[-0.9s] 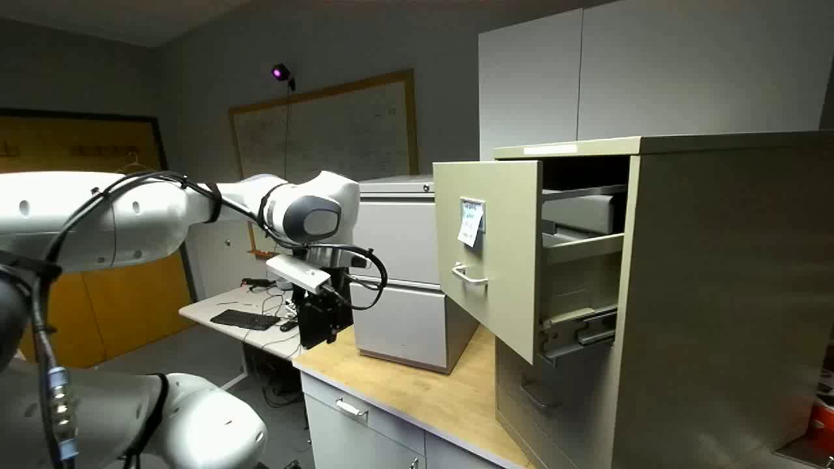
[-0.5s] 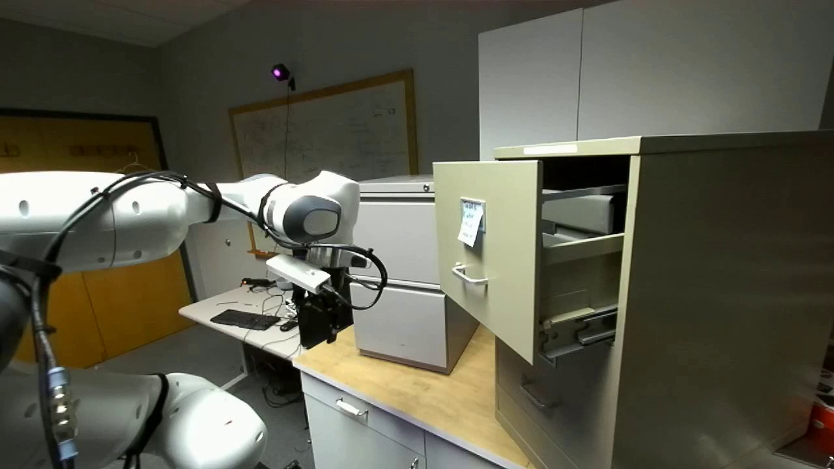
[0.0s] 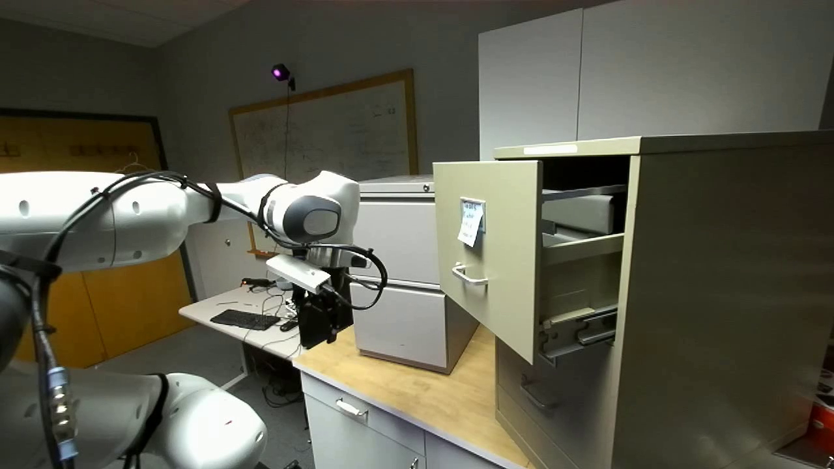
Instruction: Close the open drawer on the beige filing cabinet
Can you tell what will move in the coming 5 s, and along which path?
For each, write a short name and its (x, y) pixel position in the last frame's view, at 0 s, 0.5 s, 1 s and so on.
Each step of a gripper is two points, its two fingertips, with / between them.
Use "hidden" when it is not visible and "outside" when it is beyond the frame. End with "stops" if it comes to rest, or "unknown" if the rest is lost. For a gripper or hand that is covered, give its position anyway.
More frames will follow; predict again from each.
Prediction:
gripper: (330, 340)/(303, 324) (330, 340)/(303, 324) (337, 342)/(310, 328) (370, 327)/(343, 317) (401, 299)/(382, 293) (425, 281)/(422, 279) (448, 265)/(448, 264) (472, 250)/(472, 250) (498, 245)/(497, 245) (504, 244)/(504, 244) (514, 243)/(514, 243)

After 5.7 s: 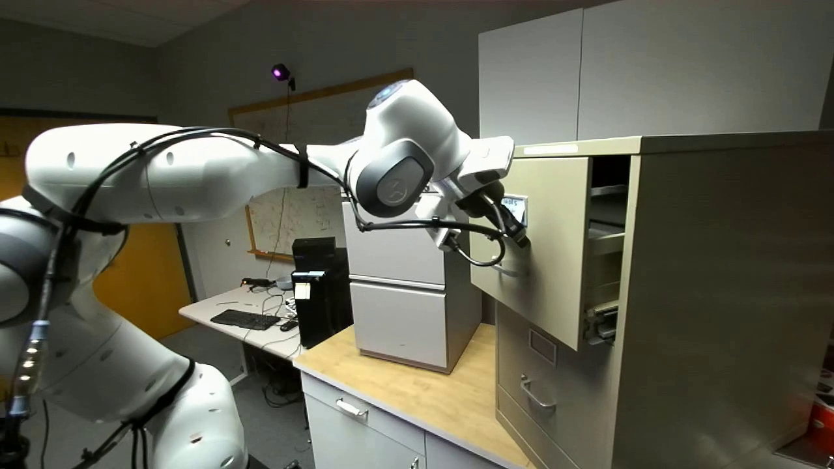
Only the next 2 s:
beige filing cabinet drawer: (550, 242) (554, 241) (558, 240) (563, 238) (568, 236)
gripper: (525, 244)/(525, 244) (533, 243)/(533, 242) (538, 243)/(537, 242) (541, 245)/(541, 245) (548, 247)/(548, 247)

